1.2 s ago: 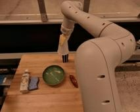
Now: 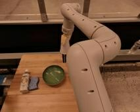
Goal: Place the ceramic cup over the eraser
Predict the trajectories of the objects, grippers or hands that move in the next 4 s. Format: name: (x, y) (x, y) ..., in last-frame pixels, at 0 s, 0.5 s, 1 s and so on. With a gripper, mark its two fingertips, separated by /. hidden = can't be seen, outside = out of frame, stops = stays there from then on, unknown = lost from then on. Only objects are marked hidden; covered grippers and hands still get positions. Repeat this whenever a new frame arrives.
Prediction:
white ceramic cup: (65, 46) (66, 46) (67, 46) (66, 46) (65, 46) (67, 47) (67, 47) (66, 48) (66, 53)
robot's right gripper: (66, 43)/(66, 42) (67, 43)/(68, 42) (68, 43)/(68, 42) (66, 44)/(67, 43) (66, 44)/(66, 43) (68, 44)/(69, 44) (65, 46)/(69, 42) (63, 47)/(69, 40) (63, 48)/(69, 41)

